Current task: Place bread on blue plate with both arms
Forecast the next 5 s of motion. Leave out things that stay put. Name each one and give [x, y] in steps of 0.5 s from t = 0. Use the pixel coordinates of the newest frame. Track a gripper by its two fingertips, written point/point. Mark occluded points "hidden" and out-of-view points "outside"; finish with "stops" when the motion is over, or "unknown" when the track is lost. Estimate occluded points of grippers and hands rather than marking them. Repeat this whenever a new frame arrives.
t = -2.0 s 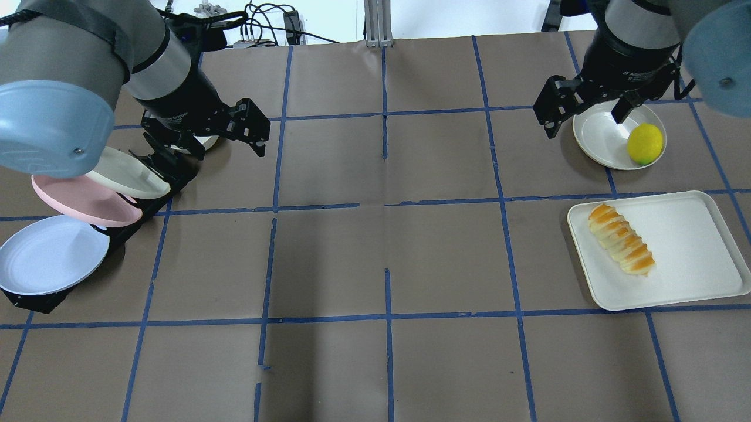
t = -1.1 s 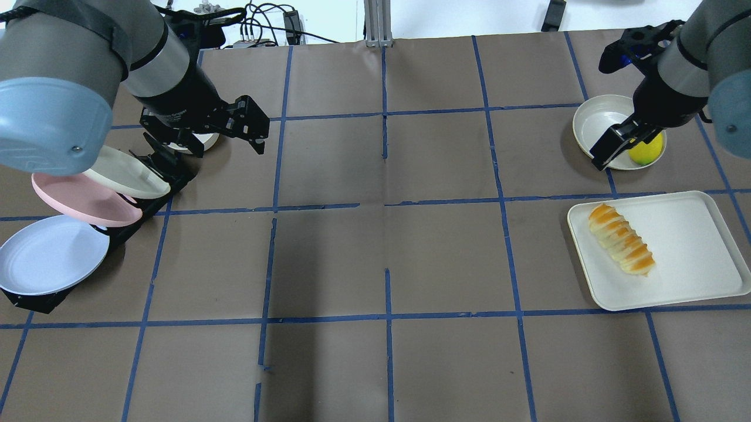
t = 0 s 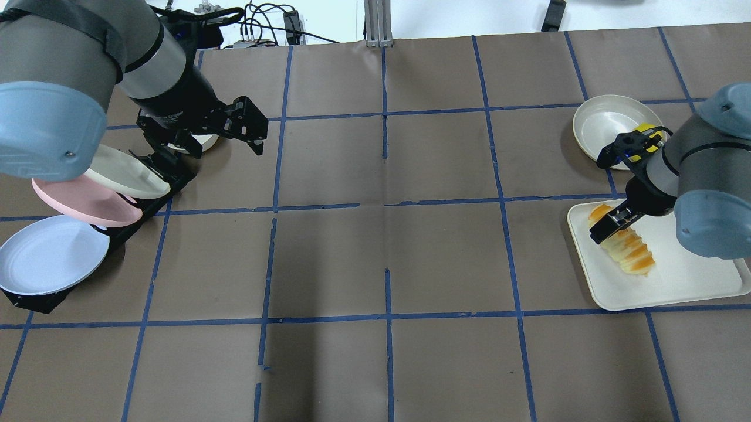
bread roll: [621, 239] [621, 239] [621, 239] [620, 241] [618, 244] [625, 238] [656, 195] [647, 169] [606, 160] [580, 154] [573, 152]
robot's left gripper: [205, 153]/[260, 150] [202, 154]/[257, 152] [169, 150]/[223, 150] [147, 151]/[199, 156] [85, 161]/[134, 173] outside/[8, 210] outside outside/[12, 238] [29, 230]/[43, 239] [39, 232]/[48, 237] [34, 223]/[35, 224]
robot's right gripper: [596, 238]/[631, 217] [599, 236]/[633, 214] [602, 234]/[634, 213] [603, 240]/[634, 221] [594, 252]/[623, 234] [607, 243]/[616, 237] [645, 198]/[651, 194] [632, 169]/[639, 166] [593, 157]/[602, 156] [557, 150]/[566, 150] [554, 146]/[563, 147]

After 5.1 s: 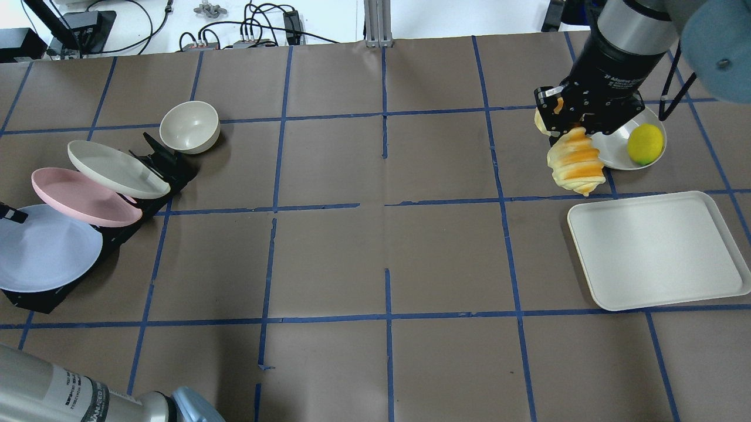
bread roll: [571, 151] [571, 151] [571, 153] [570, 156] [556, 156] [532, 155] [505, 157] [474, 169] [442, 181] [427, 189] [411, 195]
blue plate: [43, 249] [9, 234] [65, 193] [194, 169] [298, 166] [365, 174] [412, 182] [409, 190] [406, 198] stops
robot's left gripper: [25, 218]/[27, 219] outside [12, 169]/[14, 169] [163, 142]/[166, 142] [273, 158]/[275, 157] [339, 168]/[341, 167] [362, 171]/[372, 167] [311, 170]/[349, 161] [209, 137]/[255, 129] [158, 97]/[212, 91] [154, 89]/[212, 78]
robot's right gripper: [554, 145]/[563, 146] [553, 145]/[562, 145] [552, 148]/[562, 148] [553, 150]/[562, 151] [550, 152]/[560, 153] [526, 145]/[534, 145] [498, 149]/[506, 149] [478, 162]/[486, 162] [432, 175]/[439, 175] [421, 179]/[428, 179] [401, 191]/[408, 191]

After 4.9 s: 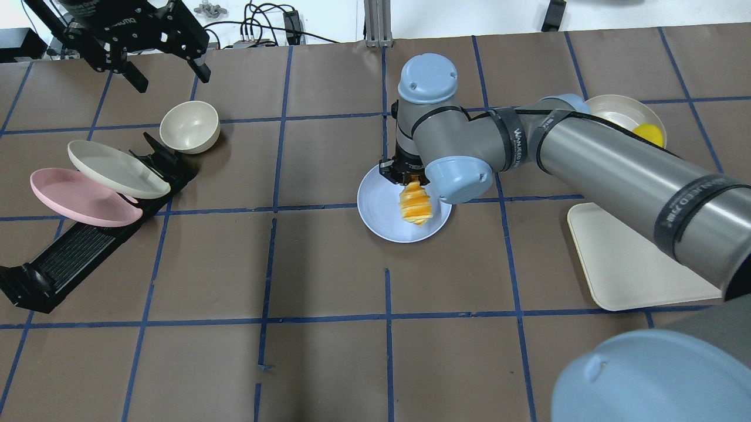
bread roll: [414, 195] [403, 198] [398, 200] stops
robot's left gripper: [150, 88]/[207, 79] [164, 101]/[220, 89] [170, 106]/[224, 98] [176, 104]/[229, 98] [198, 101]/[251, 95] [202, 112]/[256, 105] stops
robot's right gripper: [409, 188]/[416, 188] [395, 193]/[401, 193] [388, 195]/[411, 194] [382, 190]/[423, 190] [412, 162]/[458, 161] [444, 133]/[496, 125] [512, 97]/[568, 81] [545, 102]/[605, 90] [561, 120]/[626, 109] [563, 129]/[628, 118] [571, 131]/[637, 119]

